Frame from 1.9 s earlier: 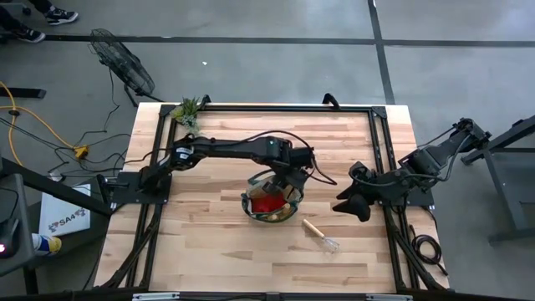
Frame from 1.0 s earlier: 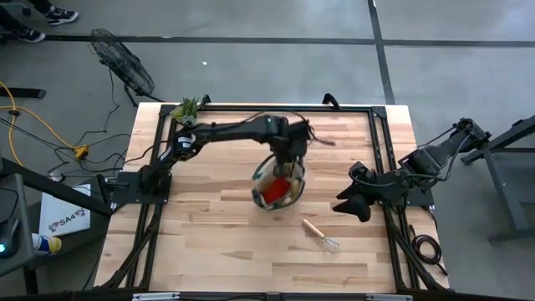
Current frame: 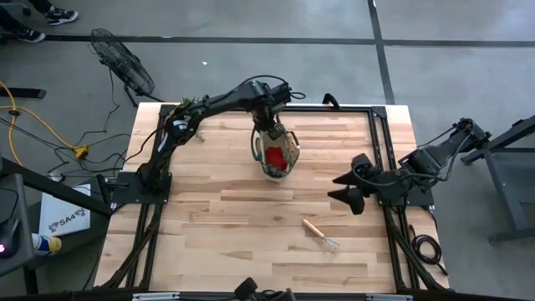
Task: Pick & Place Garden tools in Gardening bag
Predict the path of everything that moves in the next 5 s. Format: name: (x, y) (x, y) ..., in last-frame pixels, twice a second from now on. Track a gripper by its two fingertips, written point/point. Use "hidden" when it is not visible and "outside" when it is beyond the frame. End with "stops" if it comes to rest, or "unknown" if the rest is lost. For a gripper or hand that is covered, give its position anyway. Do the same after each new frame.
robot's left gripper: (265, 129)/(265, 129) (271, 133)/(272, 134) (268, 127)/(275, 134) (266, 112)/(273, 122) (289, 149)/(292, 162) (276, 165)/(279, 176) (242, 162)/(243, 171) (220, 156)/(220, 165) stops
robot's right gripper: (328, 195)/(333, 183) (326, 186)/(331, 174) (327, 194)/(331, 181) (321, 180)/(326, 167) (301, 176)/(305, 164) (297, 169)/(303, 157) (291, 173)/(304, 170) (281, 168)/(295, 172) (281, 168)/(295, 173) (284, 171)/(297, 177) (287, 172)/(292, 174)

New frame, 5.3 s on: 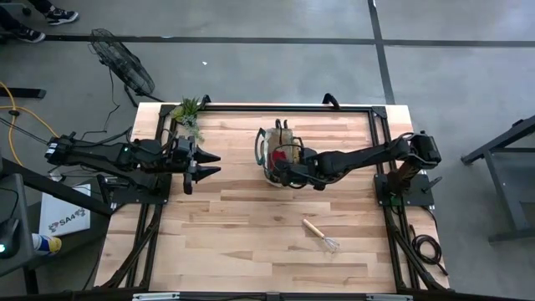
patterned gardening bag: (279, 156) (279, 156) (286, 169) (291, 169) (293, 161) (293, 154) stops
red cloth: (280, 162) (280, 161) (289, 173) (294, 172) (296, 163) (297, 157) stops
robot's left gripper: (221, 159)/(221, 168) (221, 159)/(221, 168) (221, 160)/(221, 169) (224, 159)/(224, 168) (242, 163)/(243, 171) (242, 157)/(244, 165) (242, 157)/(244, 164) (242, 157)/(244, 165) (242, 157)/(244, 165) (242, 159)/(244, 167) (240, 165)/(240, 174)
robot's right gripper: (288, 174)/(290, 175) (290, 180)/(290, 180) (308, 179)/(308, 179) (317, 162)/(317, 162) (309, 146)/(310, 145) (311, 141)/(311, 141) (312, 141)/(312, 141) (312, 140)/(314, 139) (312, 140)/(317, 133) (327, 151)/(333, 144) (337, 185)/(343, 176)

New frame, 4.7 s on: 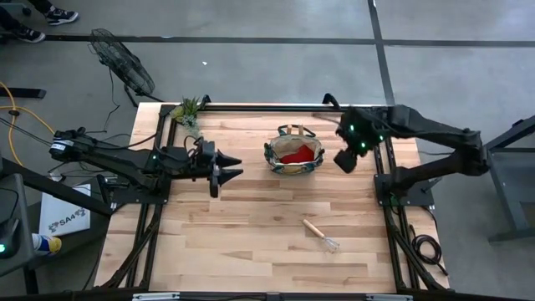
robot's left gripper: (242, 161)/(243, 170) (233, 167)/(233, 175) (222, 169)/(220, 176) (218, 174)/(217, 181) (217, 174)/(216, 181) (218, 177)/(217, 184) stops
robot's right gripper: (336, 162)/(342, 155) (333, 204)/(339, 195) (322, 234)/(328, 224) (315, 237)/(322, 228) (311, 236)/(318, 227) (307, 227)/(314, 219) (308, 232)/(316, 223) (312, 237)/(319, 228) (307, 229)/(315, 220) (313, 240)/(319, 230) (309, 231)/(315, 221)

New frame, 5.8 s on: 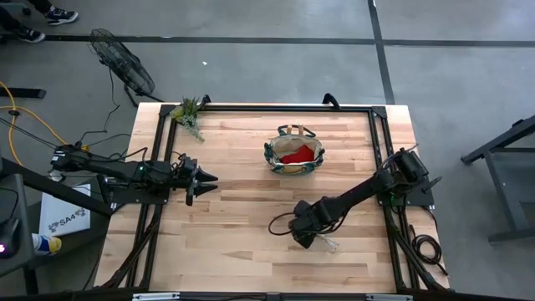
robot's right gripper: (308, 231)/(315, 222) (311, 231)/(314, 226) (310, 231)/(313, 230) (295, 218)/(298, 216) (286, 180)/(289, 179) (289, 150)/(292, 150) (290, 143)/(293, 142) (293, 138)/(296, 138) (292, 140)/(295, 139) (290, 140)/(293, 139) (290, 135)/(293, 135)

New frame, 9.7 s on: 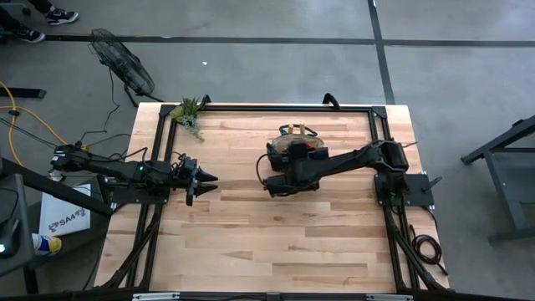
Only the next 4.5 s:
robot's right gripper: (292, 143)/(303, 142) (300, 137)/(311, 136) (291, 153)/(291, 153) (271, 158)/(271, 158) (273, 161)/(273, 161) (278, 167)/(278, 167) (276, 172)/(276, 172) (283, 165)/(283, 165) (294, 156)/(294, 156) (289, 164)/(289, 164)

